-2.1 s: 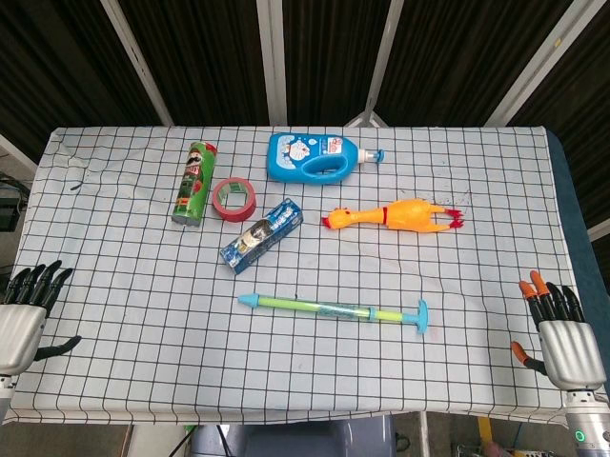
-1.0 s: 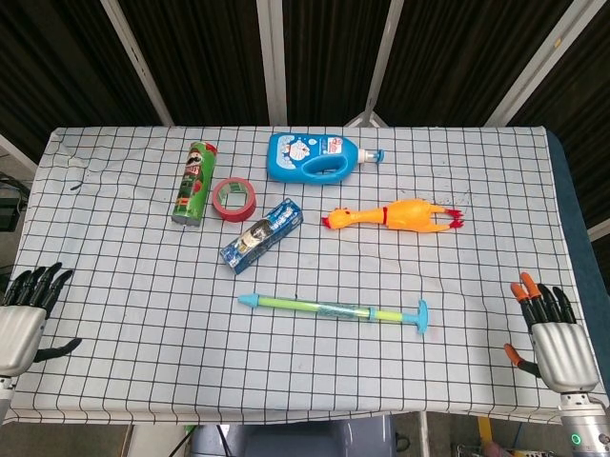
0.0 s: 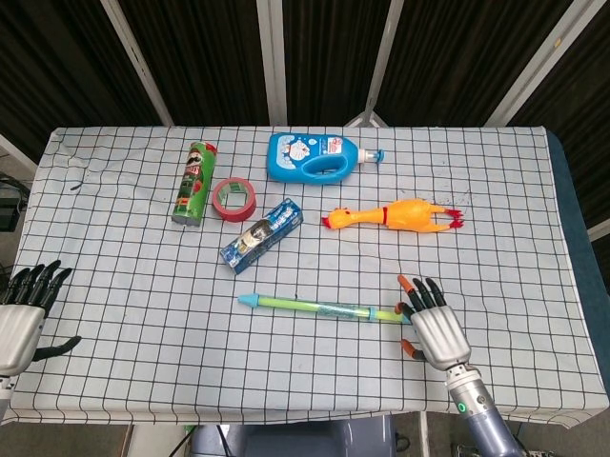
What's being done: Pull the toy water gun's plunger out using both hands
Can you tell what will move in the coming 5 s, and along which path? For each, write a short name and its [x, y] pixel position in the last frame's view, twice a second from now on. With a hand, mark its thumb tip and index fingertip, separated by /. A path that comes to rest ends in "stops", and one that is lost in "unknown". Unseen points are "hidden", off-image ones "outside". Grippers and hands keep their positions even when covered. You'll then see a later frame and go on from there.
left robot hand: [80, 337]/[71, 269] [81, 337]/[72, 269] [82, 338]/[73, 269] [82, 337]/[73, 269] [81, 337]/[73, 269] [85, 336]/[76, 268] [116, 323]/[112, 258] [175, 317]/[182, 271] [220, 329]/[229, 293] [240, 324]/[245, 296] [253, 322]/[259, 296]
right robot hand: [403, 341]/[397, 309] [391, 337]/[386, 310] [392, 329]/[388, 308] [394, 324]/[390, 308] [398, 324]/[394, 308] [397, 319]/[393, 303] [396, 316]/[392, 301] stops

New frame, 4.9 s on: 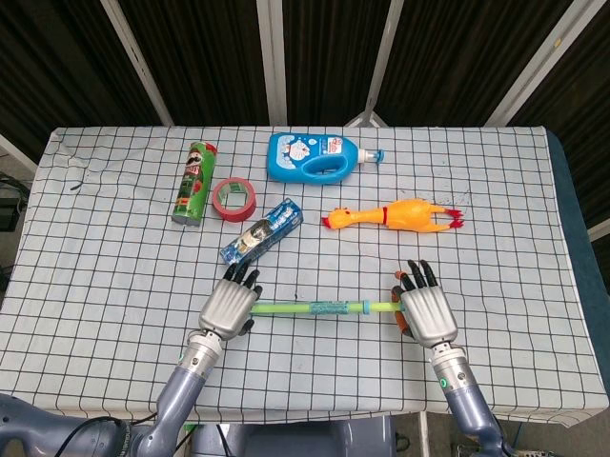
green and blue toy water gun: [328, 308] [330, 308] [331, 308] [332, 306] [333, 300] [332, 295] [329, 293] [326, 292] [320, 292] stops
left robot hand: [253, 322]/[258, 296] [255, 320]/[261, 295] [258, 318]/[262, 296] [259, 315]/[263, 295] [256, 308]/[259, 289] [247, 301]/[249, 282] [234, 297]/[235, 279] [218, 296]/[219, 277] [201, 297]/[201, 278] [190, 296]/[191, 278] [187, 296]/[188, 278]
right robot hand: [396, 313]/[394, 299] [398, 313]/[395, 299] [398, 313]/[396, 299] [401, 311]/[398, 297] [407, 307]/[404, 291] [415, 304]/[413, 289] [423, 304]/[421, 288] [434, 302]/[433, 288] [441, 302]/[440, 288] [447, 304]/[446, 290] [452, 305]/[451, 290]

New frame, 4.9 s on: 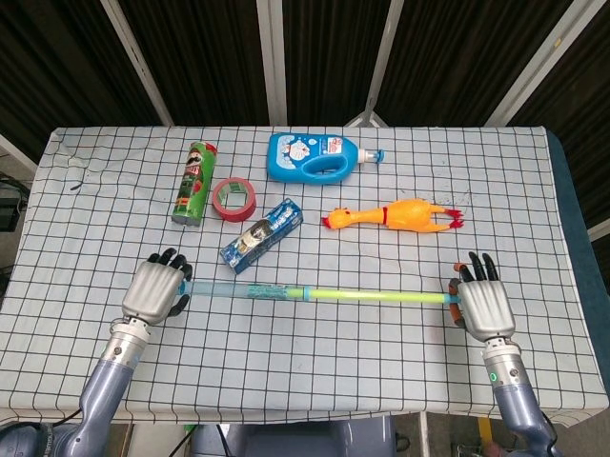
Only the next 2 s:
green and blue toy water gun: [317, 293] [316, 293] [317, 298] [315, 306] [315, 306]
left robot hand: [188, 296]/[189, 278] [183, 296]/[184, 279] [186, 305]/[188, 282] [183, 320]/[193, 268] [158, 335]/[166, 269]
right robot hand: [452, 305]/[451, 290] [453, 305]/[452, 290] [452, 308]/[445, 279] [463, 318]/[454, 267] [477, 344]/[473, 282]

